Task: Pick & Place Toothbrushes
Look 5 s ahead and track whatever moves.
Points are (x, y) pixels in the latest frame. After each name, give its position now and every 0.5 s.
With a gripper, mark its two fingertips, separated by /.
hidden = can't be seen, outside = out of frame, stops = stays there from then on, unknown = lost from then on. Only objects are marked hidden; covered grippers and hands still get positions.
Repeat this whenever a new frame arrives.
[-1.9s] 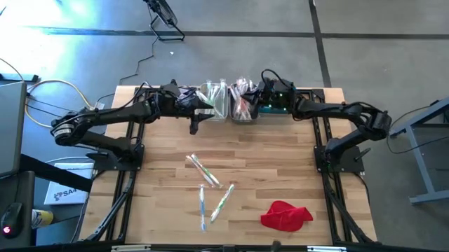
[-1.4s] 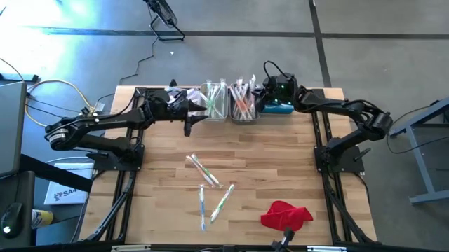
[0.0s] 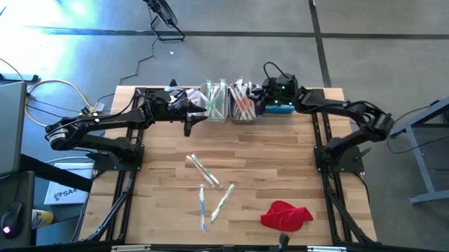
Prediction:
robot's left gripper: (207, 110)/(208, 117) (206, 112)/(208, 118) (209, 132)/(209, 139) (210, 146)/(209, 153) (205, 146)/(204, 153) (204, 150)/(203, 157) (202, 158)/(201, 165) (201, 162)/(199, 168) (201, 162)/(200, 168) stops
robot's right gripper: (249, 97)/(251, 93) (250, 105)/(250, 102) (249, 112)/(249, 110) (247, 117)/(247, 114) stops

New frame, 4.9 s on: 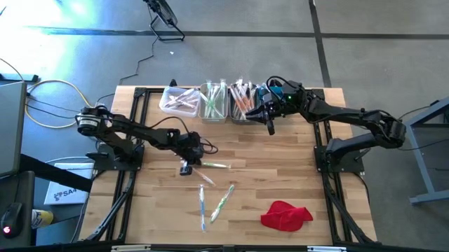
green wrapped toothbrush: (210, 165) (212, 158) (224, 139) (239, 121) (239, 118) (240, 116) stops
robot's left gripper: (200, 165)/(200, 166) (202, 159)/(202, 159) (213, 141)/(213, 141) (230, 125)/(230, 125) (232, 120)/(232, 120) (233, 118)/(233, 118) (233, 118)/(233, 118) (233, 118)/(233, 118) (233, 117)/(233, 118) (233, 113)/(233, 118) (229, 114)/(228, 119)
robot's right gripper: (247, 117)/(246, 115) (250, 121)/(249, 118) (260, 132)/(260, 129) (257, 128)/(257, 125) (250, 121)/(250, 113) (244, 122)/(244, 112) (240, 119)/(240, 113) stops

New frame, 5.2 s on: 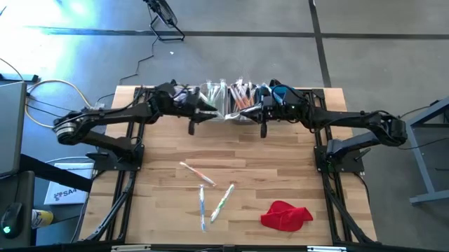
green wrapped toothbrush: (243, 112) (242, 107) (223, 104) (220, 94) (218, 95) (214, 98) stops
robot's left gripper: (219, 111)/(218, 116) (195, 116)/(195, 121) (178, 126)/(178, 132) (172, 129)/(172, 135) stops
robot's right gripper: (241, 113)/(241, 112) (240, 109)/(240, 108) (221, 106)/(222, 105) (220, 94)/(220, 93) (222, 93)/(223, 92) (219, 99)/(219, 98) (220, 102)/(220, 102) (221, 103)/(222, 102) (218, 99)/(221, 95) (221, 85)/(223, 81) (216, 92)/(218, 88)

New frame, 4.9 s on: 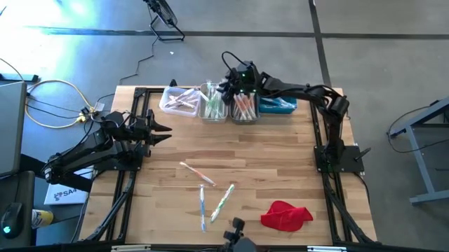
robot's left gripper: (172, 130)/(172, 135) (172, 130)/(172, 135) (172, 130)/(172, 135) (172, 130)/(172, 135) (172, 130)/(172, 135) (172, 130)/(172, 135) (172, 129)/(172, 134) (181, 136)/(181, 138) (188, 149)/(188, 149) (192, 157)/(192, 157) (198, 162)/(197, 164)
robot's right gripper: (218, 88)/(220, 85) (216, 95)/(217, 91) (224, 101)/(224, 100) (226, 106)/(226, 106) (246, 108)/(246, 108) (264, 114)/(264, 114) (267, 122)/(267, 122) stops

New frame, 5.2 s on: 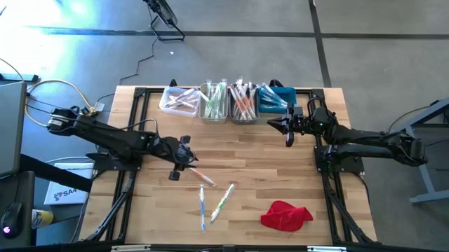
orange wrapped toothbrush: (198, 174) (198, 174) (198, 174) (198, 174) (198, 174) (199, 173) (201, 172) (206, 155) (215, 132) (222, 118) (232, 115)
robot's left gripper: (198, 161)/(197, 167) (196, 168)/(195, 174) (195, 170)/(193, 176) (194, 170)/(193, 176) (194, 170)/(193, 176) (194, 173)/(194, 174) (195, 171)/(195, 171) (199, 154)/(199, 154) (209, 133)/(209, 133) (216, 114)/(216, 114) (229, 116)/(229, 116)

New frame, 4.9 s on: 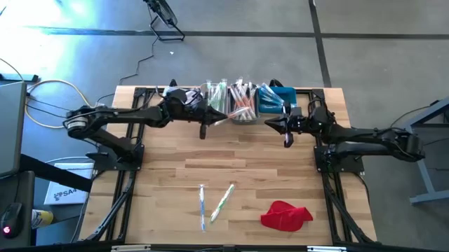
orange wrapped toothbrush: (231, 115) (239, 114) stops
robot's left gripper: (227, 117)/(227, 117) (234, 116)/(234, 116) (237, 114)/(237, 114) (237, 114)/(237, 114) (237, 114)/(237, 114) (237, 115)/(237, 115) (237, 115)/(237, 115) (237, 115)/(237, 115) (237, 113)/(237, 115) (236, 112)/(237, 116) (232, 114)/(232, 118)
robot's right gripper: (266, 122)/(266, 122) (259, 122)/(259, 122) (256, 118)/(256, 118) (254, 121)/(255, 116) (250, 117)/(251, 110) (240, 115)/(241, 108) stops

